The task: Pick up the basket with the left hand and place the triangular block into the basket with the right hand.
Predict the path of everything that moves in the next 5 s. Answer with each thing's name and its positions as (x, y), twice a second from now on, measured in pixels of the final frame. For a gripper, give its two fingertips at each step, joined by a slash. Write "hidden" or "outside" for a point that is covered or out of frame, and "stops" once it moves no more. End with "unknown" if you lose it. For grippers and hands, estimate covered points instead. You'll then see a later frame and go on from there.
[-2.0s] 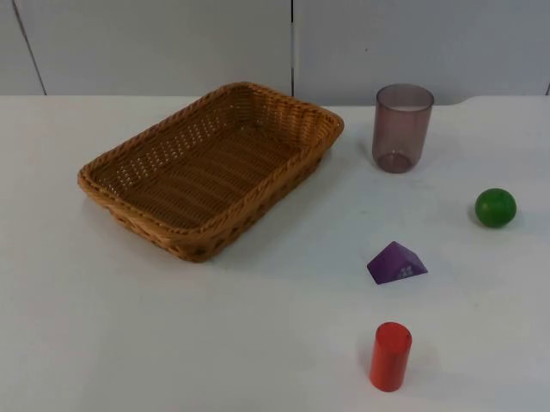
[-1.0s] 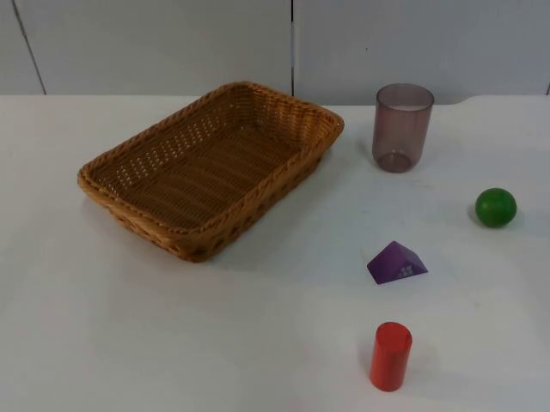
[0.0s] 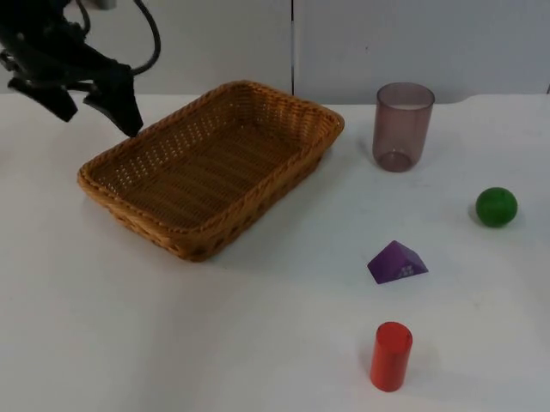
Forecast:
brown wicker basket: (211, 170) (211, 170) (211, 170) (198, 169) (181, 167) (151, 165) (89, 152) (75, 133) (76, 131) (85, 169) (84, 187)
left gripper: (70, 118)/(135, 134) (111, 111)/(164, 132) (122, 134)/(168, 158) (111, 147)/(149, 165) (97, 156)/(124, 164) (64, 172)/(78, 172) (0, 197)/(2, 196) outside outside outside outside
right gripper: outside outside outside outside outside outside outside outside (514, 166)/(528, 144) (429, 232)/(441, 198) (405, 289)/(408, 246)

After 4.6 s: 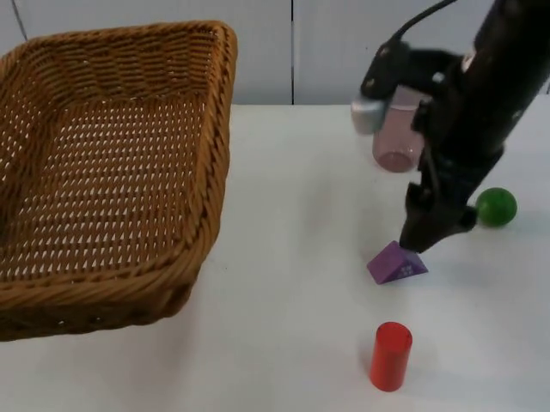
brown wicker basket: (88, 179) (82, 189) (82, 189) (81, 189) (81, 189) (81, 190) (80, 193) (79, 193) (93, 186) (160, 174) (193, 179)
purple triangular block: (396, 264) (396, 264) (399, 240) (401, 75) (299, 13) (135, 77) (128, 134) (127, 145) (135, 144) (194, 146) (224, 157)
left gripper: outside outside outside outside outside outside outside outside (0, 227)/(11, 223) (80, 207)/(95, 204) (106, 199)/(153, 189)
right gripper: (408, 248)/(419, 212) (404, 299)/(406, 255) (409, 258)/(406, 230) (423, 107)/(419, 82) outside (120, 74)/(151, 55) outside outside outside outside outside

